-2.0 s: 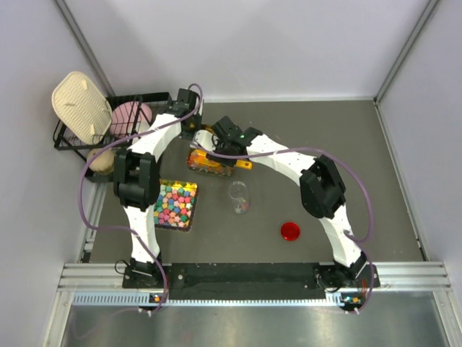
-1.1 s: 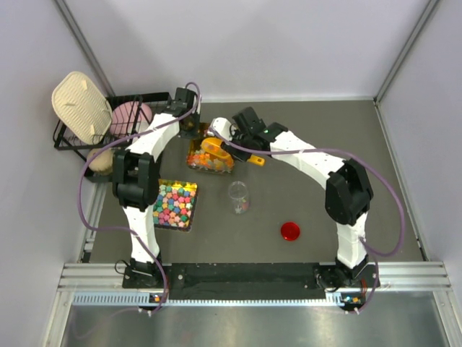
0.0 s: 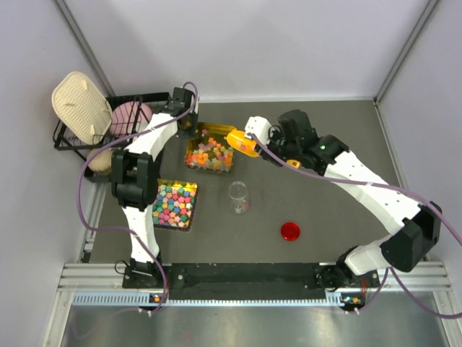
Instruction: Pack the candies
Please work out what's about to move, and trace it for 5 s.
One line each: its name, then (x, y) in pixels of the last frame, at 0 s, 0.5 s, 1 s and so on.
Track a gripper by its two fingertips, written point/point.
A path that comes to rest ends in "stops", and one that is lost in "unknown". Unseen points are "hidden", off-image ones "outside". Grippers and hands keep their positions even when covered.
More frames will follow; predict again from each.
orange plastic scoop: (258, 148) (269, 157) (269, 172) (265, 181) (262, 186) (260, 187) (258, 187) (258, 186) (256, 185) (254, 185) (254, 178)
robot's right gripper: (264, 155)/(267, 150) (276, 162)/(278, 157) (275, 178)/(276, 172) (278, 184)/(278, 179) (278, 183)/(277, 178) (276, 185)/(276, 180) (277, 183)/(276, 178) (278, 183)/(277, 177) (278, 181)/(277, 176) (277, 180)/(276, 175) (276, 178)/(275, 173)

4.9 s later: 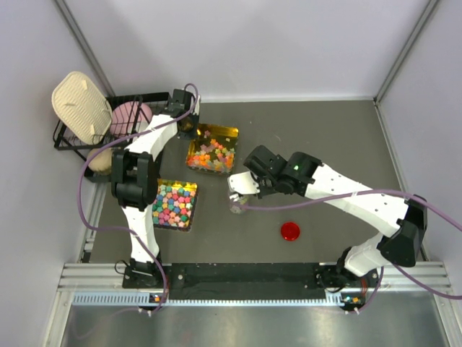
orange plastic scoop: (253, 183) (257, 164) (260, 139) (253, 123) (241, 129) (236, 125) (234, 130) (258, 138) (258, 142) (256, 139) (261, 134)
robot's right gripper: (276, 179)/(275, 173) (272, 164)/(271, 158) (272, 149)/(273, 143) (267, 127)/(269, 121) (258, 132)/(258, 127) (256, 125)/(256, 120) (256, 129)/(255, 124) (279, 141)/(280, 136) (272, 152)/(274, 148) (263, 150)/(265, 145) (270, 143)/(271, 139)

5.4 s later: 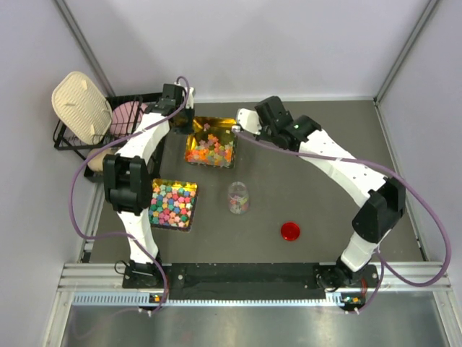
gold candy tin: (211, 142) (210, 142) (214, 147) stops
orange plastic scoop: (264, 130) (240, 134) (233, 144) (227, 150) (220, 153) (219, 153) (224, 154) (229, 155) (240, 154) (259, 159) (269, 172)
robot's right gripper: (280, 130)/(281, 125) (250, 132)/(249, 126) (242, 140)/(240, 135) (237, 147)/(235, 143) (230, 155)/(228, 151) (227, 161)/(227, 156) (229, 162)/(230, 158) (234, 163)/(235, 159) (244, 155)/(246, 151) (265, 154)/(267, 149) (279, 178)/(280, 172)

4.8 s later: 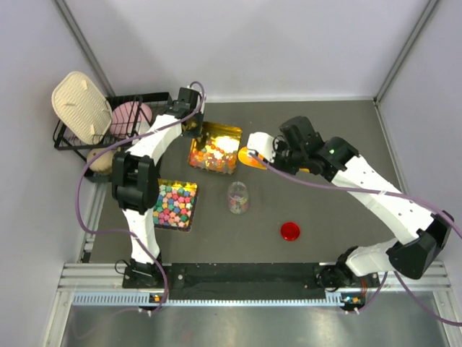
orange plastic scoop: (270, 162) (268, 184) (256, 187) (253, 179) (249, 160) (250, 143) (251, 137) (245, 141) (237, 143) (227, 147) (221, 150)
robot's left gripper: (196, 137)/(196, 137) (195, 137)/(195, 137) (195, 137)/(195, 137) (195, 137)/(195, 137) (195, 137)/(195, 137) (200, 139)/(200, 139) (207, 140)/(207, 140) (194, 141)/(194, 141) (194, 140)/(194, 140) (193, 139)/(193, 139) (191, 139)/(191, 139)
robot's right gripper: (277, 165)/(279, 159) (281, 183)/(281, 178) (277, 185)/(276, 179) (277, 182)/(276, 177) (274, 170)/(273, 164) (271, 134)/(271, 129) (270, 133)/(270, 127) (261, 138)/(260, 133) (249, 139)/(247, 135) (243, 143)/(240, 139) (234, 148)/(231, 144)

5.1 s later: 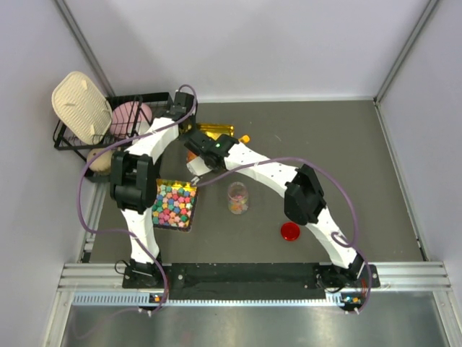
orange plastic scoop: (220, 150) (218, 150) (217, 150) (218, 150) (222, 149) (227, 147) (241, 145) (252, 145) (265, 170) (267, 183) (263, 186)
robot's right gripper: (233, 149)/(231, 145) (231, 157)/(230, 152) (225, 155)/(225, 150) (222, 158)/(222, 154) (229, 156)/(231, 152) (232, 152)/(233, 148) (248, 152)/(249, 148) (257, 151)/(259, 146) (280, 173)/(281, 168) (286, 184)/(286, 178) (280, 182)/(280, 177)

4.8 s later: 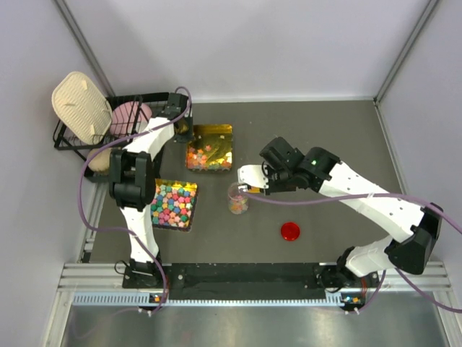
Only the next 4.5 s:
gold candy tin: (209, 147) (209, 148) (209, 148) (209, 148) (210, 148) (214, 148) stops
orange plastic scoop: (264, 186) (261, 187) (257, 186) (254, 186) (252, 177) (251, 157) (249, 143) (246, 144) (243, 146) (237, 146)
robot's left gripper: (189, 142)/(189, 142) (189, 143)/(189, 143) (189, 143)/(189, 143) (189, 143)/(189, 143) (189, 143)/(189, 143) (199, 142)/(199, 142) (208, 148)/(208, 148) (209, 148)/(209, 148) (195, 143)/(195, 143) (197, 142)/(197, 142)
robot's right gripper: (281, 183)/(280, 177) (280, 183)/(279, 177) (278, 182)/(277, 177) (279, 180)/(278, 175) (278, 177)/(277, 172) (271, 146)/(271, 140) (268, 142)/(268, 136) (267, 142)/(266, 137) (263, 146)/(262, 140) (250, 148)/(248, 144)

